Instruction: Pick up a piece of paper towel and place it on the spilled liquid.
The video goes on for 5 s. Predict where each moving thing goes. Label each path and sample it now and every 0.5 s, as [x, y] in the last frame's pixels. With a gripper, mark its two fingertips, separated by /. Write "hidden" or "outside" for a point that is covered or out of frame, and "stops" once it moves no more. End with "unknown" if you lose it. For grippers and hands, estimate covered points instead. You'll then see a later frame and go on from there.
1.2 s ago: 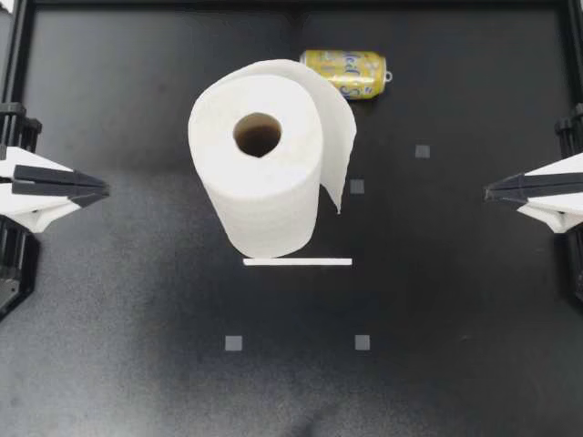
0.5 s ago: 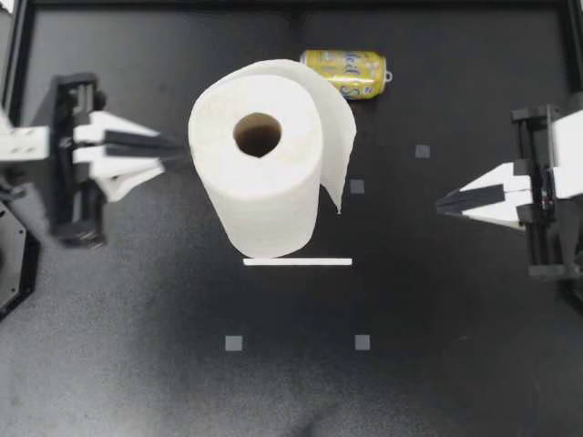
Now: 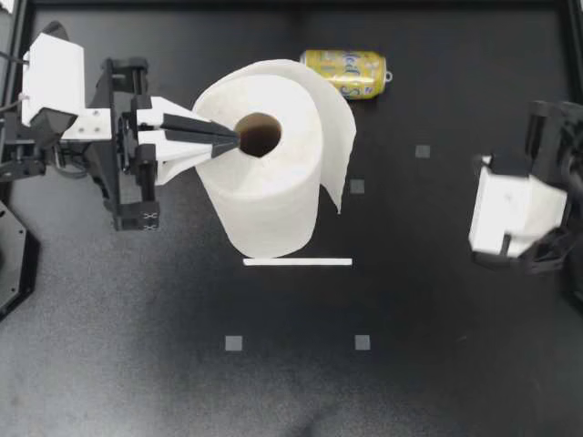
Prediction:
white paper towel sheet: [326, 127] [326, 127] [326, 127] [328, 127] [331, 125] [335, 126] [339, 133] [353, 155] [379, 168] [409, 179] [416, 156]
left gripper: [240, 136]/[240, 141] [242, 130]/[241, 136] [254, 128]/[253, 134] [253, 128]/[252, 134] [252, 129]/[251, 134] [250, 130]/[249, 135] [248, 130]/[247, 136] [246, 130]/[246, 136] [245, 130]/[244, 136] [245, 128]/[244, 133] [238, 115]/[237, 122]
right gripper: [474, 168]/[477, 161] [423, 181]/[426, 176] [394, 188]/[398, 181] [334, 182]/[372, 147] [330, 147]/[370, 114] [329, 125]/[359, 102] [337, 125]/[341, 121] [358, 144]/[362, 141] [409, 166]/[412, 162] [457, 164]/[461, 161] [453, 132]/[456, 128]

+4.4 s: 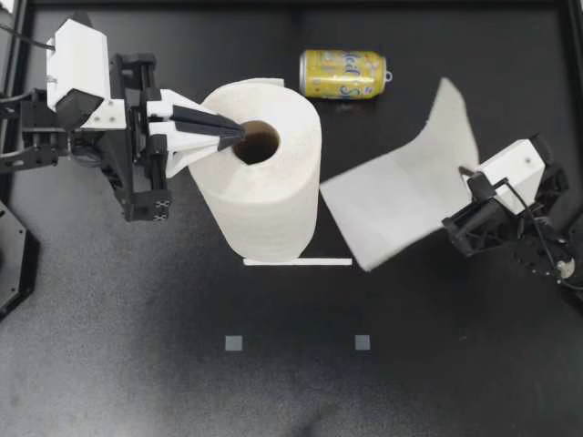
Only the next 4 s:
white paper towel sheet: [408, 184] [414, 160] [421, 137] [425, 107] [426, 80] [423, 80] stops
left gripper: [246, 130]/[245, 136] [239, 118]/[239, 124] [232, 106]/[232, 113] [223, 97]/[224, 105] [215, 95]/[216, 103] [214, 95]/[215, 102] [213, 98]/[213, 105] [209, 106]/[210, 113] [205, 114]/[206, 121]
right gripper: [458, 170]/[462, 168] [454, 138]/[457, 135] [449, 106]/[453, 102] [443, 72]/[447, 68] [438, 48]/[442, 44] [440, 42]/[453, 28] [453, 58]/[473, 32] [467, 110]/[480, 84] [481, 161]/[486, 137]

